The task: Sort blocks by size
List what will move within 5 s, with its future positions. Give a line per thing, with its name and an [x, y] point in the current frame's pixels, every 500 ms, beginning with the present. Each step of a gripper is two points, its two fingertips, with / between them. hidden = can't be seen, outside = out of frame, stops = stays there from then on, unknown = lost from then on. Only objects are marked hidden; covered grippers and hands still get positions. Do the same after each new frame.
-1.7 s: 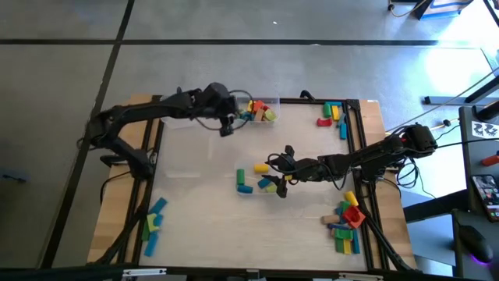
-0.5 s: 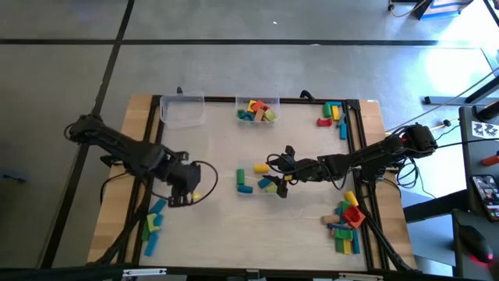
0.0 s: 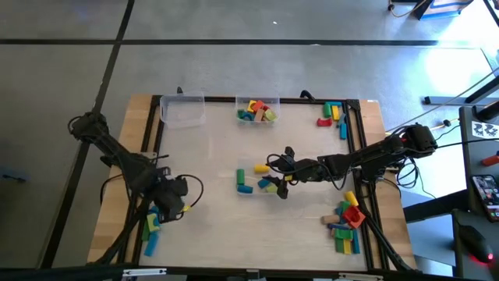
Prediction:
light green arch block: [153, 222] [153, 222] [153, 222] [153, 222] [153, 222] [153, 222] [150, 224] hidden hidden [215, 180] [235, 147]
robot's left gripper: [172, 194]/[173, 202] [154, 209]/[157, 217] [151, 209]/[154, 216] [152, 210]/[154, 217] [152, 211]/[155, 218] [151, 212]/[153, 219] [150, 217]/[151, 219] [163, 221]/[163, 223] [194, 197]/[194, 199] [218, 170]/[218, 173] [237, 138]/[238, 140]

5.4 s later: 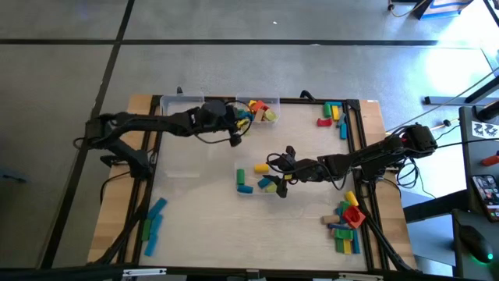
light green arch block: [243, 126] [248, 112] stops
robot's left gripper: [246, 120]/[247, 122] [246, 100]/[247, 102] [246, 97]/[248, 100] [239, 102]/[242, 108] [224, 125]/[226, 131] [222, 154]/[223, 160] stops
robot's right gripper: [263, 175]/[266, 164] [263, 175]/[266, 163] [263, 175]/[266, 163] [262, 175]/[266, 163] [276, 147]/[283, 137] [293, 116]/[303, 111] [313, 98]/[324, 95] [321, 102]/[331, 101] [319, 105]/[329, 104] [319, 109]/[329, 107] [314, 112]/[323, 111]

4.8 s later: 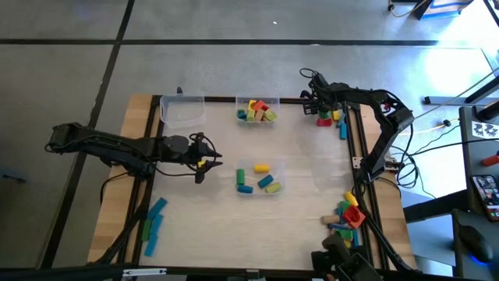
green rectangular block: [324, 112] [320, 111] [316, 110] [299, 122] [275, 142] [266, 163] [263, 170] [263, 173] hidden hidden hidden
robot's left gripper: [222, 157]/[222, 163] [222, 157]/[222, 163] [222, 157]/[222, 163] [222, 157]/[222, 163] [222, 157]/[222, 163] [222, 157]/[222, 163] [222, 157]/[222, 163] [222, 157]/[222, 163] [222, 158]/[222, 165] [225, 153]/[225, 164] [201, 167]/[202, 181]
robot's right gripper: [316, 111]/[326, 109] [316, 113]/[321, 112] [312, 110]/[318, 109] [289, 117]/[294, 114] [267, 145]/[269, 139] [263, 167]/[264, 160] [260, 175]/[262, 168] [261, 176]/[262, 169] [258, 179]/[261, 168] [249, 189]/[250, 177] [249, 190]/[250, 177]

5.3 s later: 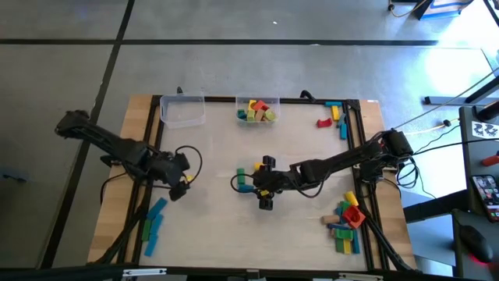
long blue block: [157, 207] [157, 207] [157, 207] [157, 207] [157, 208] [157, 210] [163, 194] hidden hidden hidden hidden
robot's left gripper: [184, 175]/[189, 187] [171, 190]/[178, 202] [162, 199]/[169, 211] [159, 200]/[167, 211] [161, 204]/[166, 211] [164, 205]/[166, 210] [173, 186]/[176, 192] [186, 148]/[190, 153] [187, 113]/[192, 118] [184, 100]/[189, 104] [184, 101]/[191, 106]

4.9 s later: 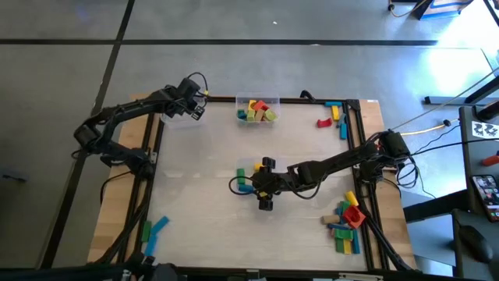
robot's left gripper: [184, 100]/[190, 104] [186, 102]/[194, 108] [198, 108]/[205, 117] [205, 136]/[209, 146] [210, 153]/[213, 164] [210, 159]/[213, 170] stops
robot's right gripper: [250, 191]/[251, 179] [250, 191]/[251, 179] [250, 194]/[251, 182] [262, 189]/[263, 176] [286, 158]/[290, 146] [303, 133]/[308, 123] [313, 125]/[322, 120] [313, 122]/[323, 119] [313, 124]/[322, 121] [317, 124]/[320, 123] [312, 121]/[315, 121]

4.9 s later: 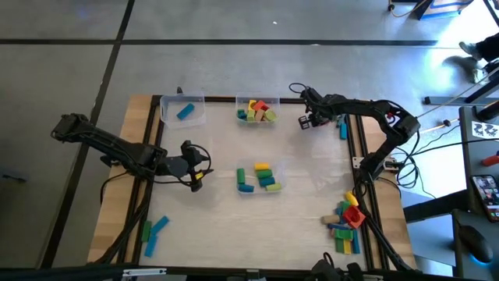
red arch block: [323, 121] hidden [269, 105] [263, 104] [263, 104] [266, 104] stops
robot's right gripper: [314, 122]/[317, 122] [297, 114]/[299, 113] [271, 107]/[273, 106] [258, 104]/[260, 102] [258, 102]/[262, 100] [257, 105]/[263, 100] [273, 122]/[278, 115] [291, 153]/[295, 145] [303, 179]/[308, 170] [317, 206]/[321, 198] [325, 218]/[328, 209]

